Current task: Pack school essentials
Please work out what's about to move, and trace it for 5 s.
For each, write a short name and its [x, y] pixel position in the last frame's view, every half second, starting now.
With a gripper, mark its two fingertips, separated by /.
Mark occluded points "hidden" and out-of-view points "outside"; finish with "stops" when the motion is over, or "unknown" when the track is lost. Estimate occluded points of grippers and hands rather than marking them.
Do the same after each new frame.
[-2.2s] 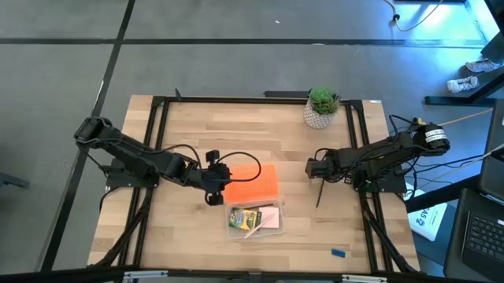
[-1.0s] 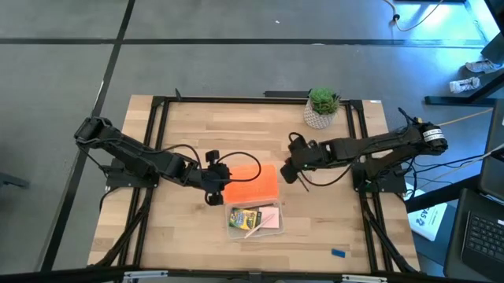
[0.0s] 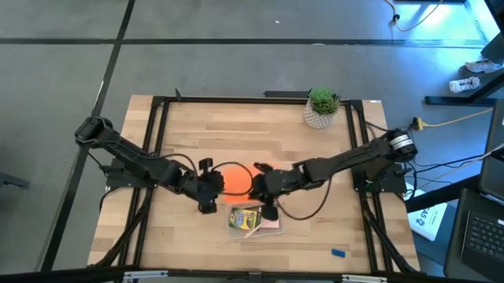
robot's left gripper: [224, 183]/[225, 188] [220, 194]/[220, 199] [220, 193]/[220, 198] [220, 193]/[220, 198] [220, 193]/[221, 198] [220, 193]/[221, 198] [220, 193]/[221, 198] [221, 193]/[221, 198] [225, 195]/[224, 201] [231, 208]/[230, 214] [232, 212]/[230, 218]
robot's right gripper: [249, 196]/[249, 194] [244, 211]/[243, 209] [244, 210]/[244, 208] [245, 213]/[245, 211] [245, 214]/[245, 210] [245, 213]/[244, 207] [245, 214]/[244, 208] [256, 212]/[256, 207] [287, 233]/[288, 227] [315, 250]/[317, 244] [322, 257]/[324, 251]

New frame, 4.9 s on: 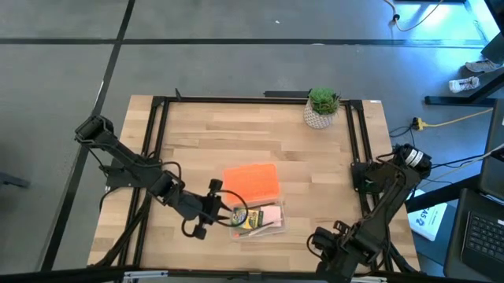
robot's right gripper: [322, 257]/[324, 251] [329, 261]/[331, 255] [332, 266]/[334, 260] [339, 263]/[342, 258] [335, 260]/[337, 257] [325, 255]/[329, 246] [333, 259]/[337, 250] [335, 258]/[338, 249] [336, 259]/[339, 251] [334, 258]/[337, 250] [335, 255]/[337, 250]

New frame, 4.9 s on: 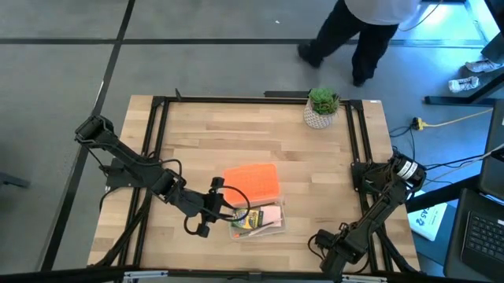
robot's right gripper: [335, 256]/[337, 250] [332, 254]/[335, 250] [327, 251]/[329, 248] [315, 249]/[317, 245] [300, 232]/[302, 227] [278, 211]/[278, 207] [269, 211]/[269, 206] [271, 211]/[271, 207] [271, 212]/[271, 206] [271, 212]/[271, 203] [270, 201]/[271, 196]

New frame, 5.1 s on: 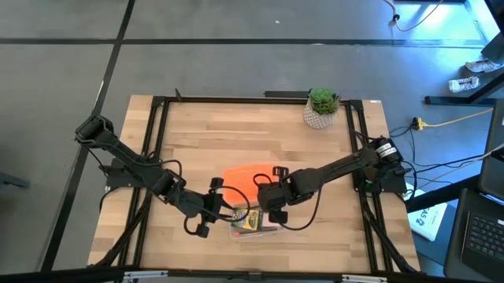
clear pencil box with orange lid: [254, 201] [254, 201] [254, 201] [254, 201] [254, 201] [252, 199] [251, 196] [250, 193] [250, 190] stops
dark pencil: [255, 231] [255, 231] [255, 231] [255, 231] [255, 231] [255, 230] [255, 227] [256, 223] [257, 220] stops
blue eraser: hidden [270, 209] [270, 209] [270, 209] [270, 209] [268, 207] [268, 204] [267, 200] [267, 197] stops
yellow and green crayon box: [247, 219] [247, 219] [247, 219] [247, 219] [247, 219] [246, 218] [246, 216] [246, 213] [247, 210] stops
pink sticky note pad: [270, 217] [270, 217] [270, 217] [270, 217] [270, 217] [269, 215] [269, 211] [269, 208] [269, 204] stops
pale pink pen: [261, 233] [261, 233] [261, 233] [261, 233] [261, 233] [261, 232] [261, 229] [262, 225] [262, 221] stops
robot's left gripper: [234, 210]/[232, 216] [230, 196]/[230, 201] [225, 205]/[225, 205] [229, 216]/[229, 216] [229, 216]/[229, 216] [228, 216]/[228, 216] [228, 214]/[228, 215] [226, 212]/[226, 212] [228, 210]/[228, 210] stops
robot's right gripper: [270, 198]/[270, 195] [279, 182]/[279, 181] [287, 179]/[287, 178] [282, 175]/[282, 175] [278, 174]/[278, 174] [270, 173]/[270, 173] [270, 174]/[270, 174] [270, 174]/[270, 174] [265, 166]/[265, 166] [263, 160]/[263, 160] [263, 160]/[263, 159]

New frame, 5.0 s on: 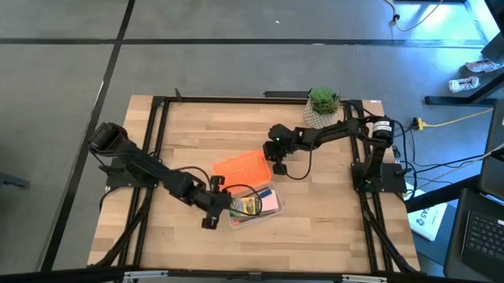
clear pencil box with orange lid: [248, 189] [248, 189] [248, 189] [250, 188] [251, 189] [252, 190] [250, 193] [248, 198] [248, 198] [247, 200] [246, 202]
dark pencil: [255, 218] [255, 218] [255, 218] [257, 217] [257, 217] [257, 219] [251, 223] [246, 229] [246, 229] [244, 232] [242, 235]
blue eraser: [265, 193] [265, 193] [265, 193] [266, 193] [269, 193] [269, 195] [266, 202] [264, 209] [264, 209] [262, 212] [261, 215]
yellow and green crayon box: [245, 207] [245, 207] [245, 207] [246, 206] [248, 207] [248, 208] [243, 211] [239, 215] [239, 215] [237, 218] [236, 221]
pink sticky note pad: [268, 200] [268, 200] [268, 200] [269, 200] [271, 200] [271, 202] [267, 209] [263, 218] [263, 218] [262, 221] [260, 224]
pale pink pen: [261, 219] [261, 219] [261, 219] [262, 218] [263, 219] [263, 220] [257, 225] [251, 231] [251, 231] [249, 234] [247, 237]
robot's left gripper: [227, 206]/[227, 206] [210, 182]/[210, 183] [212, 173]/[212, 173] [217, 170]/[217, 170] [219, 169]/[219, 169] [219, 168]/[219, 168] [220, 167]/[220, 167] [221, 171]/[221, 171] [218, 175]/[218, 175] [215, 175]/[215, 175] [217, 181]/[217, 181]
robot's right gripper: [263, 160]/[263, 159] [263, 160]/[263, 159] [263, 160]/[263, 160] [263, 159]/[263, 159] [263, 159]/[263, 159] [263, 159]/[263, 159] [261, 160]/[261, 160] [262, 161]/[262, 161] [273, 162]/[273, 162] [268, 170]/[268, 170] [270, 171]/[270, 171]

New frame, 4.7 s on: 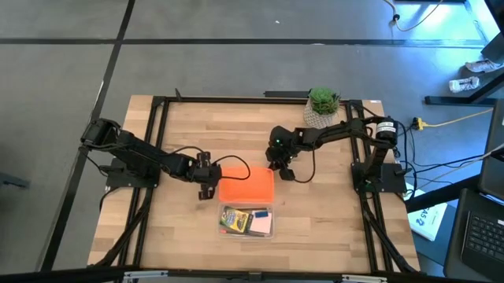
clear pencil box with orange lid: [247, 201] [245, 203] [244, 205] [243, 208] [242, 213] [241, 216] [241, 217] [241, 217] [242, 217] [243, 218] [244, 221]
dark pencil: [243, 233] [241, 235] [240, 237] [238, 239] [236, 243] [234, 246] stops
blue eraser: [261, 214] [260, 216] [259, 218] [258, 221] [256, 226] [254, 229] [253, 232] stops
yellow and green crayon box: [236, 220] [235, 222] [234, 223] [232, 225] [230, 229] stops
pink sticky note pad: [261, 222] [259, 225] [258, 227] [257, 229] [255, 234] [253, 237] [251, 241] stops
pale pink pen: [248, 236] [247, 238] [246, 240] [244, 243] [241, 247] [239, 250] stops
robot's left gripper: [215, 177]/[215, 177] [218, 181]/[218, 181] [218, 182]/[218, 182] [220, 180]/[220, 180] [220, 178]/[220, 178] [220, 177]/[220, 177] [218, 171]/[218, 171] [213, 184]/[213, 184] [211, 217]/[211, 217] [213, 229]/[213, 229] [217, 226]/[217, 226]
robot's right gripper: [268, 171]/[268, 171] [271, 171]/[271, 171] [268, 176]/[268, 175] [266, 179]/[266, 179] [267, 184]/[267, 184] [267, 188]/[266, 187] [267, 191]/[267, 191] [267, 191]/[267, 191] [266, 190]/[265, 189] [266, 190]/[265, 189] [262, 198]/[262, 198]

